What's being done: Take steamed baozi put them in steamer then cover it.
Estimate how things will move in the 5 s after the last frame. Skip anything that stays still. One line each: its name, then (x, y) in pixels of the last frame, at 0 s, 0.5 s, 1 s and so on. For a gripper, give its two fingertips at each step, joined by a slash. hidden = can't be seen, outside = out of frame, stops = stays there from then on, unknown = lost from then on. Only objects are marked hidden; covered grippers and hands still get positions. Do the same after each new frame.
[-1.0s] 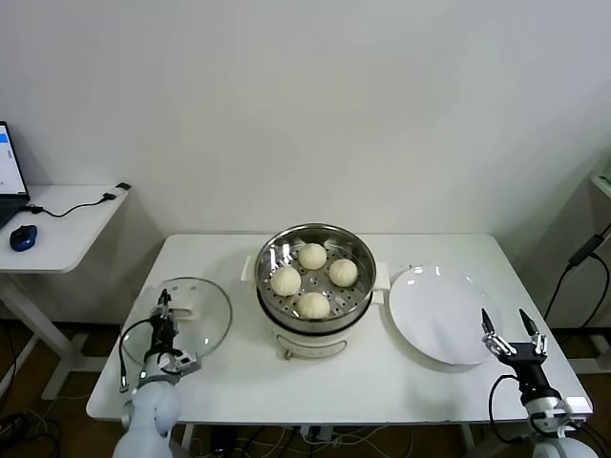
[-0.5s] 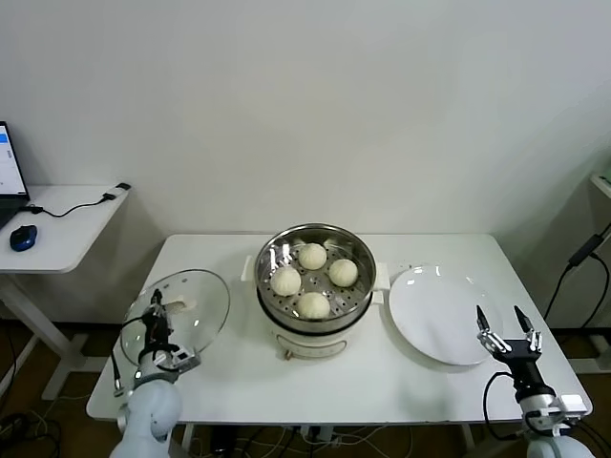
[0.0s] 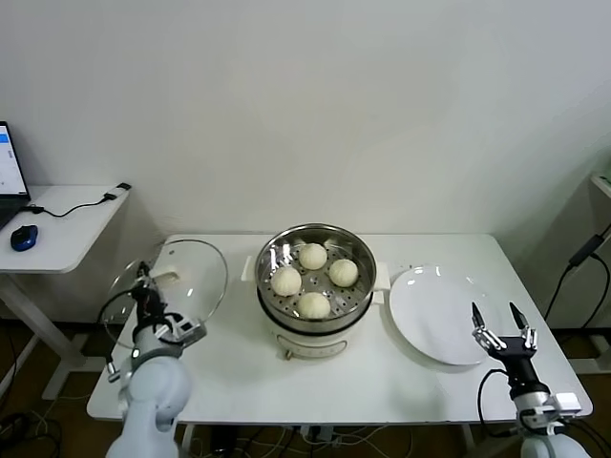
glass lid with white handle: (166, 294) (232, 273) (289, 268) (320, 270) (322, 272) (318, 272) stops
robot's left gripper: (139, 268)/(141, 271) (187, 244)/(190, 247) (263, 225)/(265, 228) (301, 231)/(302, 234) (307, 233)/(307, 236) (305, 235)/(305, 238) (301, 237)/(302, 240) (304, 237)/(304, 244) (313, 232)/(316, 256) (307, 230)/(316, 260) (240, 225)/(271, 250)
robot's right gripper: (510, 305)/(474, 304) (507, 303)/(471, 302) (508, 305)/(472, 303) (504, 305)/(468, 303) (504, 307)/(468, 305) (505, 307)/(469, 305) (505, 307)/(469, 305) (505, 307)/(470, 305) (505, 307)/(470, 305) (504, 309)/(468, 307) (475, 310)/(440, 311)

